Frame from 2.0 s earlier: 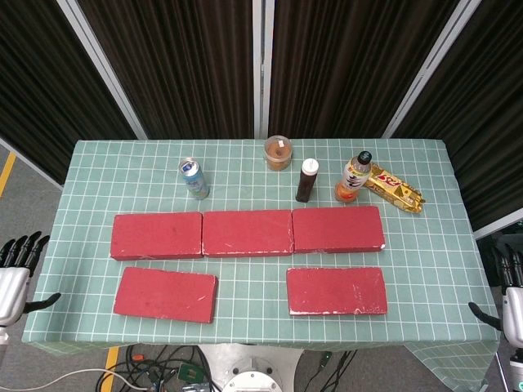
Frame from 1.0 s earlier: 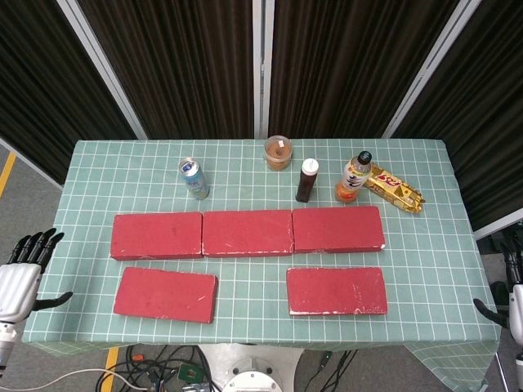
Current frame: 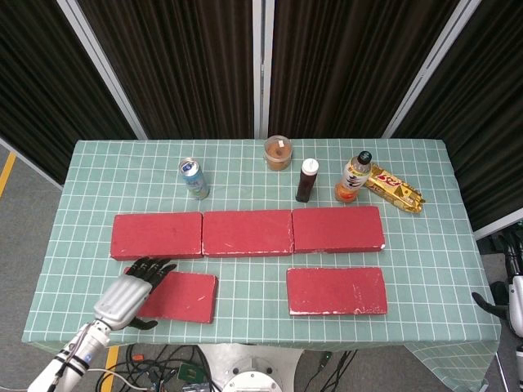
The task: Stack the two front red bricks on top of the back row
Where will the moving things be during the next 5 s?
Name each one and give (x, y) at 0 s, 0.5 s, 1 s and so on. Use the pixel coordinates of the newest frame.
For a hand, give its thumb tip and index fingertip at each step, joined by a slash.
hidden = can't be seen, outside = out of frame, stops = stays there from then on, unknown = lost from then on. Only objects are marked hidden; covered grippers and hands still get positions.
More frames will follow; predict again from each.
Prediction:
red brick: (165, 295) (165, 295) (165, 295) (165, 295) (166, 297) (161, 261) (181, 224) (195, 229) stops
left robot hand: (157, 323)/(176, 265) (188, 328)/(209, 274) (185, 324)/(204, 271) (181, 323)/(200, 269) (183, 325)/(201, 269) (182, 290)/(198, 231) (203, 247)/(211, 191) (215, 252)/(226, 198) stops
right robot hand: (472, 293)/(500, 236) (472, 292)/(499, 234) (475, 293)/(503, 236) (475, 294)/(503, 237) (476, 294)/(503, 237) (479, 294)/(509, 238) stops

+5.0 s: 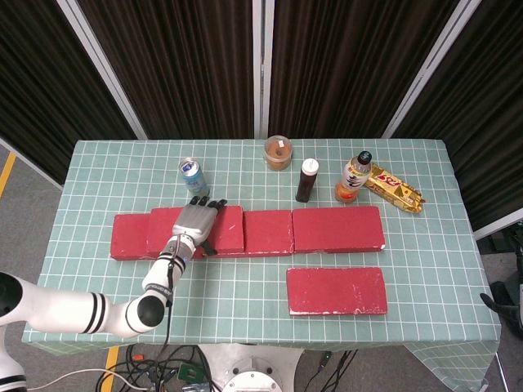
left robot hand: (217, 253)/(226, 201) (218, 253)/(229, 201) (218, 254)/(230, 202) (217, 254)/(231, 203) (215, 256)/(231, 203) (193, 250)/(203, 192) (121, 260)/(117, 199) (83, 282)/(71, 221) (72, 294)/(59, 234) (69, 297)/(55, 238) (69, 299)/(56, 239)
right robot hand: (480, 295)/(512, 238) (482, 295)/(514, 239) (482, 296)/(514, 239) (482, 296)/(514, 240) (484, 296)/(515, 240) (475, 297)/(497, 238) (422, 309)/(414, 249) (377, 317)/(354, 262) (351, 317)/(327, 265) (342, 316)/(320, 264) (339, 317)/(319, 263)

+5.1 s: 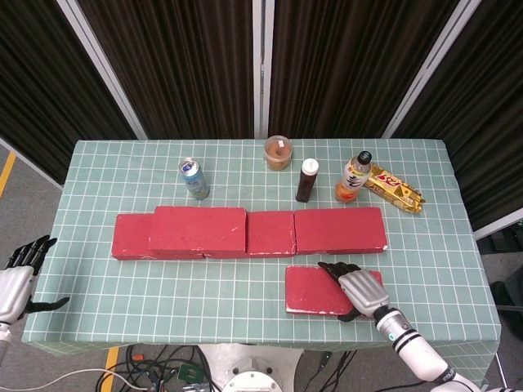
red brick with chipped edge: (334, 292) (334, 275) (324, 233) (309, 224) (300, 228) (297, 229) (295, 229) stops
left robot hand: (69, 299)/(56, 239) (67, 298)/(54, 238) (65, 295)/(49, 235) (62, 296)/(45, 236) (64, 297)/(47, 238) (64, 298)/(47, 238) (66, 300)/(49, 239) stops
right robot hand: (338, 318)/(319, 263) (340, 301)/(318, 245) (331, 260)/(306, 205) (315, 247)/(288, 196) (307, 250)/(280, 200) (303, 249)/(278, 200) (301, 251)/(276, 201) stops

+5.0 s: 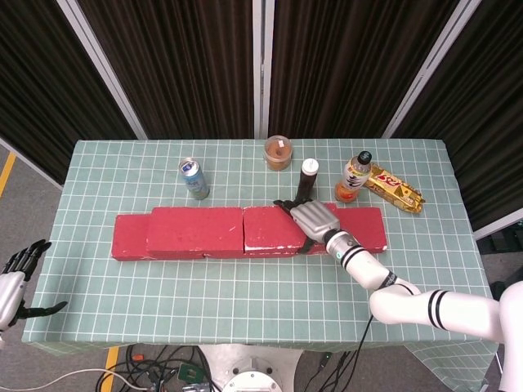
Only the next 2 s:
left robot hand: (67, 303)/(51, 243) (65, 302)/(49, 242) (64, 301)/(47, 241) (61, 296)/(42, 237) (57, 296)/(35, 236)
right robot hand: (297, 252)/(274, 202) (298, 253)/(274, 203) (296, 253)/(272, 202) (328, 247)/(307, 187) (430, 288)/(434, 229)

